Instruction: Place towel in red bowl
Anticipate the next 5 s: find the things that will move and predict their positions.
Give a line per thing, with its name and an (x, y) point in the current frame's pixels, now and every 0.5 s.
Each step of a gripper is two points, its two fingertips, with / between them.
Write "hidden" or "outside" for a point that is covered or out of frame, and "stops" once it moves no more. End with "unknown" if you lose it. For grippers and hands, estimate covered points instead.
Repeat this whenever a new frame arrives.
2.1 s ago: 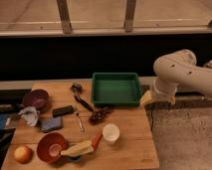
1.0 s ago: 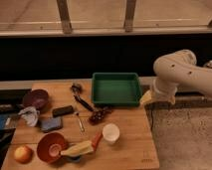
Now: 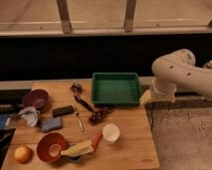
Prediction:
robot's right gripper: (142, 103)/(168, 99) (125, 95)/(149, 88) (104, 94)/(126, 84) (104, 94)/(126, 85) (88, 94)/(108, 81) (66, 94)/(83, 79) (67, 94)/(84, 79) (53, 98)/(68, 81) (34, 101)/(47, 82) (34, 102)/(47, 83) (26, 113)/(36, 94)

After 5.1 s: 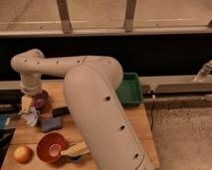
light blue towel: (29, 116) (29, 116) (29, 117) (30, 117) (36, 112) (42, 106) (51, 106) (52, 112) (52, 118) (50, 128) (46, 142)
robot's right gripper: (26, 114)/(36, 95) (26, 120)/(37, 102) (24, 124)/(36, 107) (26, 121)/(31, 113) (28, 112)/(29, 111) (35, 100)/(36, 99) (54, 102)/(55, 101) (58, 110)/(59, 109) (58, 110)/(58, 109) (51, 123)/(51, 122) (45, 138)/(46, 137)

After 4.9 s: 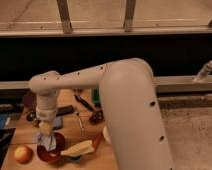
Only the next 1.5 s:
light blue towel: (45, 141) (49, 147) (51, 148) (53, 148)
robot's right gripper: (46, 136)/(46, 134) (49, 147)/(53, 140) (46, 152)/(56, 135) (44, 148)/(53, 131)

